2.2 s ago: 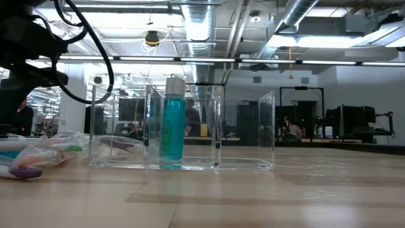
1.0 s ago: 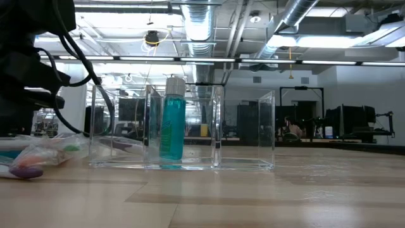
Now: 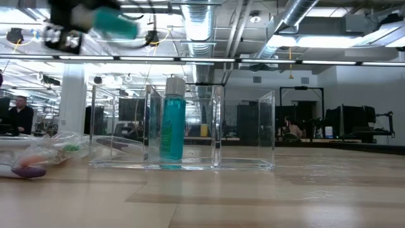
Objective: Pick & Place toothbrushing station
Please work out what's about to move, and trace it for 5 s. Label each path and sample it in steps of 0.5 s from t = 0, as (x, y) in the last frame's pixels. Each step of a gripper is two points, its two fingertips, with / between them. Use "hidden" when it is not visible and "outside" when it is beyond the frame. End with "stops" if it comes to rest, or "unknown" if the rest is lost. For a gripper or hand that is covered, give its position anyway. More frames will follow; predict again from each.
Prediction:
teal mouthwash bottle: (106, 22) (166, 1) hidden hidden hidden hidden hidden hidden hidden hidden hidden
robot's left gripper: (91, 21)/(94, 10) outside outside outside outside outside outside outside outside outside outside

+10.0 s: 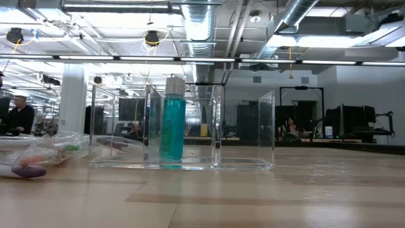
teal mouthwash bottle: hidden hidden hidden hidden hidden hidden (177, 22) (173, 9) (174, 21) (173, 37) (166, 53)
robot's left gripper: outside outside outside outside (145, 30)/(143, 20) (171, 17)/(170, 9) (177, 10)/outside outside (165, 8)/outside (168, 29)/(170, 18) (165, 35)/(168, 24)

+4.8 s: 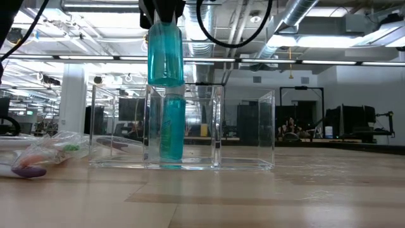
teal mouthwash bottle: (165, 47) (167, 61) (169, 76) (173, 87) (169, 92) (167, 94) (164, 111) (163, 118) stops
teal mouthwash bottle: (173, 120) (172, 120) (172, 120) (173, 119) (176, 120) (181, 120) (187, 120) stops
clear acrylic organizer: (182, 128) (181, 128) (179, 127) (178, 127) (178, 127) (178, 127) (169, 127) (166, 127) stops
wrapped orange toothbrush: (40, 156) (40, 156) (40, 156) (40, 156) (40, 156) (40, 156) (34, 156) stops
robot's left gripper: (162, 34)/(164, 23) (170, 38)/(173, 27) (170, 56)/(172, 46) (170, 69)/(172, 61) (171, 75)/(174, 68) (163, 83)/(165, 76) (166, 88)/(170, 76) (185, 71)/(193, 54) outside outside (100, 56)/(111, 52)

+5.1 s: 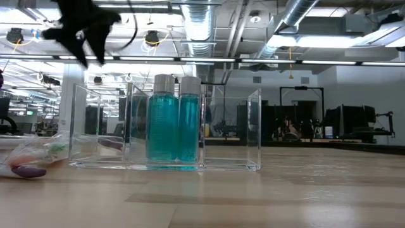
wrapped green toothbrush: (48, 145) (48, 145) (48, 145) (48, 145) (42, 146) (51, 140) (91, 118) (123, 71) (141, 25) (132, 22) (132, 41)
wrapped purple toothbrush: (100, 143) (100, 143) (100, 143) (100, 143) (98, 142) (86, 135) (82, 135) (95, 150) stops
robot's left gripper: (87, 70)/(101, 67) (47, 106)/(67, 105) (39, 128)/(61, 127) (24, 147)/(49, 147) (27, 151)/(46, 150) (61, 140)/(62, 140) (102, 102)/(102, 102) (131, 51)/(131, 51) outside outside (150, 2)/(150, 2)

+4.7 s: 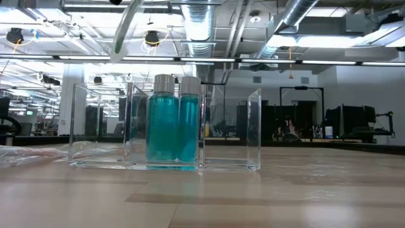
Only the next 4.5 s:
wrapped green toothbrush: (128, 20) (134, 54) (139, 82) (137, 86) (136, 91) (134, 95) (133, 99) stops
robot's left gripper: outside (154, 19)/(154, 19) (162, 39)/(162, 39) (160, 40)/(157, 23) (148, 35)/(149, 11) (120, 65)/(131, 51) (127, 110)/(141, 101) (142, 131)/(157, 120) (145, 143)/(159, 132) (153, 153)/(167, 142)

